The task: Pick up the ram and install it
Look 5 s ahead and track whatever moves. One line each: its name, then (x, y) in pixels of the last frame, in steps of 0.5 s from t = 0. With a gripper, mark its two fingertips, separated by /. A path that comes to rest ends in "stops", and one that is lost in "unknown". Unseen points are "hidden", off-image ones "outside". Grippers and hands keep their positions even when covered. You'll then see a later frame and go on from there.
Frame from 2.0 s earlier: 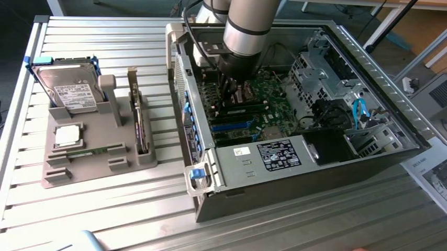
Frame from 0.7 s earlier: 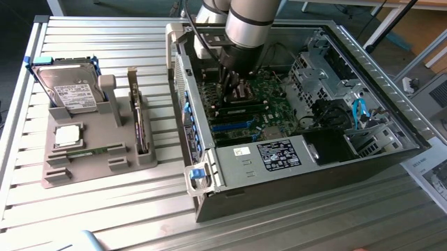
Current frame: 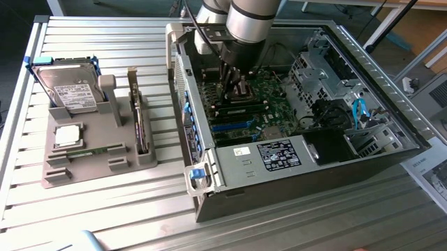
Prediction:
black robot gripper: (223, 101)/(226, 102) (224, 101)/(227, 102) (224, 100)/(227, 102) (231, 100)/(234, 101) (237, 100)/(240, 101) (245, 99)/(248, 101) (252, 98)/(255, 99) (254, 97)/(257, 99) (256, 97)/(258, 98) (257, 94)/(260, 95) (260, 89)/(263, 91)

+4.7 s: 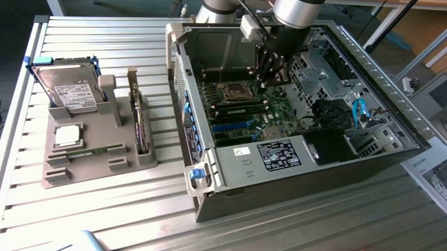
black robot gripper: (258, 92)/(261, 93) (261, 88)/(263, 89) (263, 82)/(266, 84) (266, 77)/(269, 78) (267, 74)/(270, 75) stops

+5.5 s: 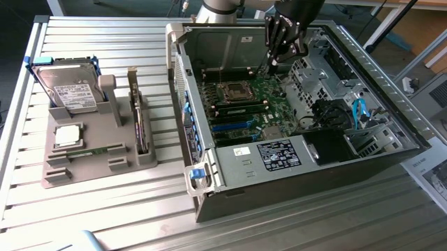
black robot gripper: (269, 73)/(272, 74) (269, 72)/(271, 74) (268, 72)/(271, 73) (268, 71)/(270, 73) (268, 71)/(269, 73) (267, 70)/(268, 72) (266, 70)/(267, 72) (266, 69)/(266, 71) stops

